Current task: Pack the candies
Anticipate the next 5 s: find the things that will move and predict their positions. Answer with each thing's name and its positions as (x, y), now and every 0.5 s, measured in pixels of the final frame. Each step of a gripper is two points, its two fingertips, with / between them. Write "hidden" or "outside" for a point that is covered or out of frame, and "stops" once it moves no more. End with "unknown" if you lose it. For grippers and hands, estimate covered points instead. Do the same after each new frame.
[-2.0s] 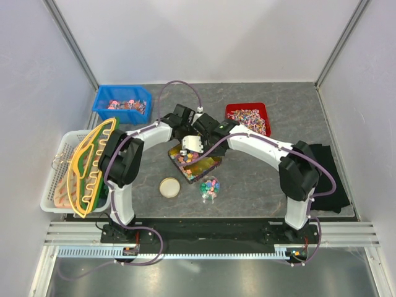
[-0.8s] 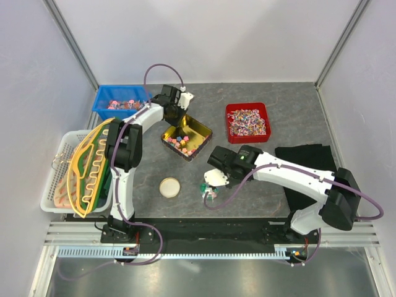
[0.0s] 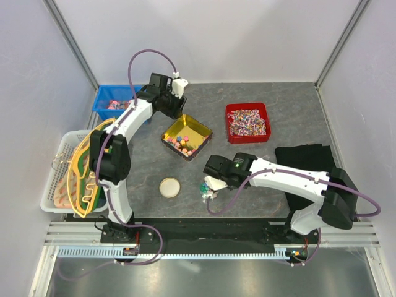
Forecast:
clear plastic scoop: (212, 189) (212, 189) hidden hidden (301, 121) (303, 121) (303, 121) (303, 121) (303, 121) hidden hidden
robot's left gripper: (174, 110)/(182, 115) (167, 113)/(175, 118) (162, 118)/(172, 125) (154, 123)/(168, 132) (152, 125)/(166, 136) (152, 136)/(165, 147) (153, 138)/(166, 149) (155, 140)/(167, 152) (153, 148)/(164, 162) (155, 165)/(165, 180) (160, 170)/(165, 178)
robot's right gripper: (249, 168)/(246, 163) (247, 168)/(244, 163) (237, 149)/(237, 144) (235, 136)/(237, 131) (291, 117)/(296, 114) (300, 129)/(305, 127) (301, 129)/(305, 128) (297, 129)/(306, 126) (289, 109)/(304, 102) (264, 117)/(277, 106) (253, 132)/(268, 119)

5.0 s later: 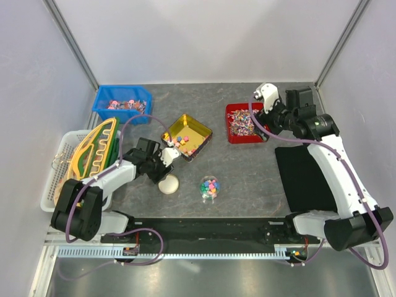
round gold jar lid: (168, 184) (174, 175) (180, 165) (189, 160) (194, 151) (196, 149) (196, 148) (195, 146) (196, 142) (203, 134) (213, 128)
white lid liner disc: (168, 184) (174, 175) (180, 165) (190, 160) (195, 151) (196, 149) (196, 148) (195, 146) (196, 142) (203, 134) hidden
robot's left gripper: (159, 169)/(165, 178) (165, 174)/(165, 174) (178, 156)/(178, 156) (188, 147)/(188, 147) (192, 138)/(192, 138) (193, 137)/(193, 137) (193, 136)/(193, 136) (191, 134)/(191, 134) (190, 133)/(190, 133) (184, 125)/(189, 137) (184, 118)/(187, 125)
robot's right gripper: (254, 131)/(268, 118) (247, 139)/(262, 124) (230, 146)/(238, 132) (216, 143)/(213, 137) (206, 154)/(201, 148) (196, 152)/(196, 144) (196, 149)/(199, 141) (199, 146)/(201, 140) (201, 141)/(201, 141) (209, 134)/(209, 134) (221, 134)/(221, 133)

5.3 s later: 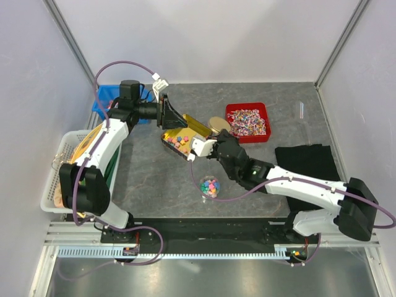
round gold jar lid: (219, 126) (209, 126) (202, 131) (198, 129) (192, 127) (190, 127) (191, 126) hidden hidden hidden hidden
robot's left gripper: (187, 122)/(188, 126) (186, 121)/(186, 121) (185, 120)/(185, 119) (185, 123)/(185, 122) (189, 125)/(189, 125) (189, 127)/(189, 126) (190, 127)/(190, 127) (193, 129)/(193, 129) (194, 131)/(194, 131) stops
robot's right gripper: (222, 130)/(222, 130) (212, 132)/(212, 132) (205, 138)/(204, 138) (200, 136)/(200, 135) (193, 134)/(193, 133) (194, 135)/(192, 130) (191, 138)/(196, 121) (203, 137)/(213, 115) (194, 148)/(201, 125) (194, 145)/(201, 123) (195, 143)/(203, 121)

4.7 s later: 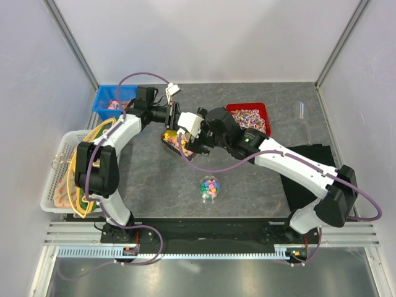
robot's left gripper: (195, 131)/(195, 131) (195, 132)/(195, 132) (196, 132)/(195, 132) (196, 133)/(195, 133) (196, 132)/(196, 132) (194, 130)/(194, 131) (192, 127)/(191, 127) (186, 130)/(188, 133) (182, 151)/(186, 156) (185, 157)/(190, 164) (183, 159)/(190, 168)
robot's right gripper: (195, 143)/(203, 121) (195, 144)/(202, 122) (194, 145)/(201, 123) (194, 144)/(200, 125) (194, 144)/(201, 125) (196, 143)/(203, 124) (201, 145)/(208, 126) (214, 163)/(218, 144) (215, 171)/(218, 153) (216, 176)/(218, 158) (217, 176)/(219, 157)

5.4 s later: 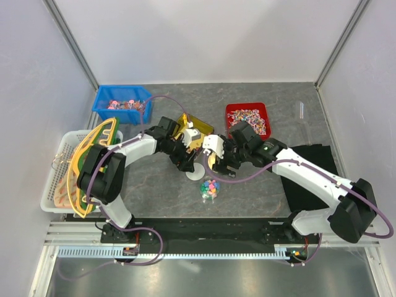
round gold jar lid: (213, 162) (215, 161) (213, 169) (211, 177) (207, 181) (204, 183) (204, 184) (205, 185) (206, 184) (208, 182) (211, 179)
robot's left gripper: (186, 160)/(194, 171) (190, 159)/(199, 173) (191, 158)/(199, 172) (190, 162)/(198, 175) (190, 163)/(198, 177) (190, 163)/(198, 176) (188, 158)/(197, 171) (186, 155)/(195, 168) (185, 153)/(194, 166) (182, 151)/(192, 165) (180, 149)/(191, 162)
robot's right gripper: (219, 171)/(222, 153) (220, 170)/(223, 151) (221, 171)/(224, 152) (218, 186)/(218, 168) (209, 188)/(209, 170) (208, 193)/(208, 176) (210, 194)/(209, 176) (211, 194)/(210, 177) (211, 191)/(211, 174) (213, 188)/(213, 171) (215, 184)/(216, 168)

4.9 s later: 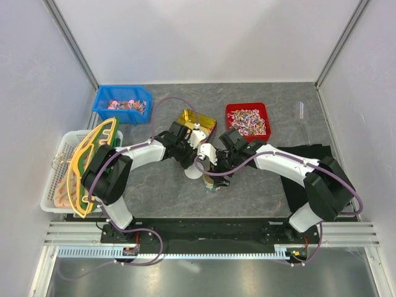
robot's left gripper: (181, 150)/(192, 163) (176, 145)/(188, 158) (187, 153)/(195, 168) (189, 156)/(197, 171) (189, 157)/(197, 172) (190, 158)/(198, 173) (192, 159)/(199, 174) (192, 159)/(199, 175) (192, 159)/(198, 175) (202, 172)/(203, 190) (205, 176)/(207, 195)
robot's right gripper: (215, 185)/(216, 168) (215, 183)/(217, 167) (216, 185)/(217, 170) (216, 186)/(217, 170) (215, 187)/(216, 171) (216, 189)/(217, 170) (220, 189)/(220, 171) (219, 179)/(222, 162) (220, 179)/(223, 162) (225, 170)/(230, 152) (228, 162)/(234, 144)

